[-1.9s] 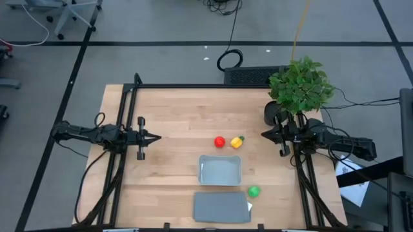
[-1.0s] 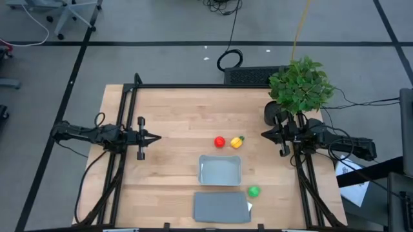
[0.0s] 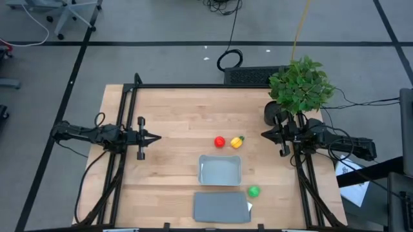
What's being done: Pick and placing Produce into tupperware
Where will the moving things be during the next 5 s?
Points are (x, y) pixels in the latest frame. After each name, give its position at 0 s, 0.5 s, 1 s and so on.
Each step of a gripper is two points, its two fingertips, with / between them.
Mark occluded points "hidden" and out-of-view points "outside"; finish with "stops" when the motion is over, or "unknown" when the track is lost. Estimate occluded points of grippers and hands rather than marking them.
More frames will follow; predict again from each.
robot's left gripper: (161, 137)/(161, 138) (161, 137)/(161, 138) (161, 137)/(161, 138) (161, 137)/(161, 138) (159, 134)/(159, 135) (155, 129)/(155, 130) (162, 132)/(162, 132) (167, 136)/(167, 136) stops
robot's right gripper: (261, 135)/(261, 135) (261, 135)/(261, 135) (261, 135)/(261, 135) (261, 135)/(261, 135) (261, 134)/(261, 134) (261, 136)/(261, 136) (260, 146)/(260, 146) (257, 157)/(257, 157) (255, 169)/(255, 169) (256, 174)/(255, 172) (258, 187)/(255, 174)

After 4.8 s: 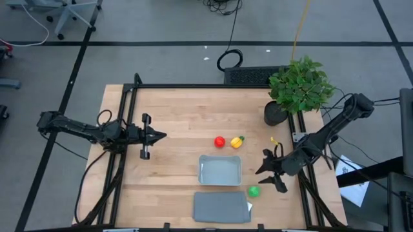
robot's right gripper: (259, 183)/(256, 175) (258, 193)/(254, 178) (257, 195)/(253, 181) (255, 198)/(251, 184) (255, 199)/(251, 184) (254, 198)/(250, 185) (255, 201)/(250, 187) (254, 202)/(249, 189) (253, 201)/(250, 191) (252, 199)/(249, 189) (250, 190)/(247, 180)

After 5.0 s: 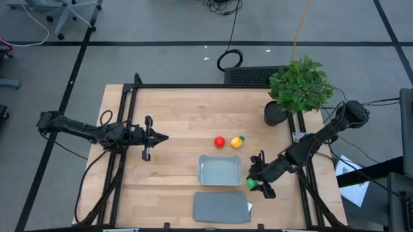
green toy vegetable: (251, 184) (242, 175) (236, 168) (226, 166) (222, 168) (223, 168) (225, 168) (225, 168) hidden hidden (226, 168)
robot's right gripper: (250, 190)/(247, 180) (240, 182)/(238, 172) (235, 174)/(232, 164) (225, 170)/(222, 161) (223, 174)/(220, 165) (224, 175)/(219, 167) (224, 174)/(219, 166) (226, 174)/(221, 166) stops

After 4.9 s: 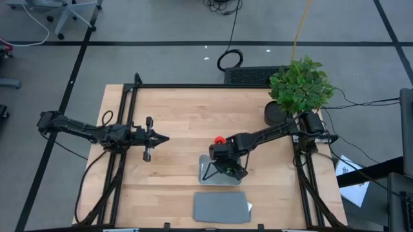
robot's right gripper: (228, 173)/(223, 166) (228, 172)/(223, 165) (227, 173)/(222, 166) (227, 175)/(221, 166) (228, 175)/(222, 166) (228, 175)/(222, 164) (228, 174)/(221, 162) (223, 162)/(220, 156) (224, 152)/(224, 152) (228, 149)/(228, 149) (230, 152)/(230, 152)

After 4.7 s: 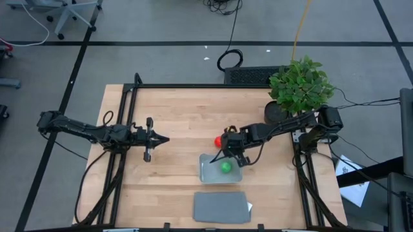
robot's left gripper: (170, 139)/(170, 140) (170, 139)/(170, 140) (170, 139)/(170, 140) (170, 139)/(170, 140) (169, 135)/(170, 136) (169, 132)/(169, 133) (170, 130)/(170, 131) (177, 129)/(177, 130) (195, 137)/(195, 138) (205, 151)/(205, 151) (205, 148)/(205, 149)
robot's right gripper: (229, 150)/(229, 150) (231, 154)/(231, 154) (227, 153)/(227, 153) (218, 149)/(218, 149) (219, 147)/(219, 147) (237, 144)/(237, 144) (245, 148)/(245, 148) (249, 146)/(249, 146) stops

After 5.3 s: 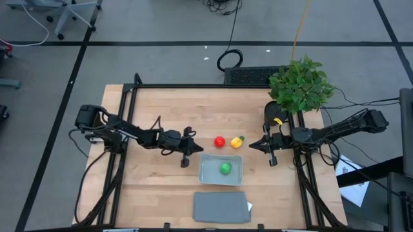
robot's left gripper: (204, 150)/(204, 151) (204, 153)/(203, 154) (204, 147)/(204, 148) (208, 136)/(208, 137) (215, 134)/(215, 135) (216, 127)/(216, 128) (216, 124)/(216, 125) (222, 121)/(222, 130) (224, 129)/(223, 140) (224, 131)/(222, 142) (223, 133)/(221, 144)

